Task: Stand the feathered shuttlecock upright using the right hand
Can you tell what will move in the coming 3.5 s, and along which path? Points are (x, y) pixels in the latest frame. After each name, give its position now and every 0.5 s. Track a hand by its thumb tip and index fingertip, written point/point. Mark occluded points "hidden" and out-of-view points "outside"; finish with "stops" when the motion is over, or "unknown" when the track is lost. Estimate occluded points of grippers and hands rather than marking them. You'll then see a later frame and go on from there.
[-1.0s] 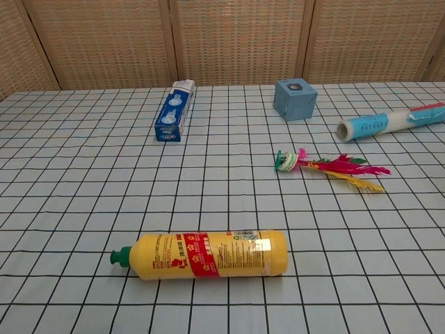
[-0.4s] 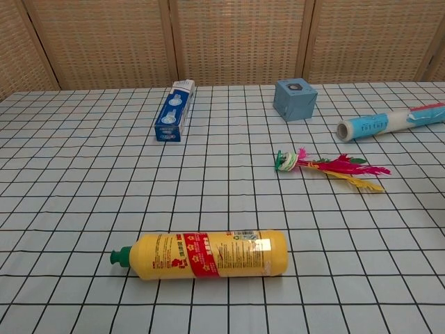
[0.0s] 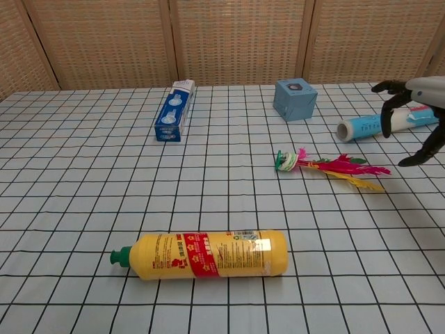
colorful feathered shuttlecock: (331, 167) (331, 167) (331, 167) (331, 165) (339, 145) (360, 128) (345, 135) (338, 136)
right robot hand: (398, 164)/(387, 137) (369, 175)/(362, 159) (372, 176)/(367, 166) (373, 165)/(370, 156) (374, 127)/(369, 119) (380, 97)/(372, 90) (367, 119)/(322, 71) outside

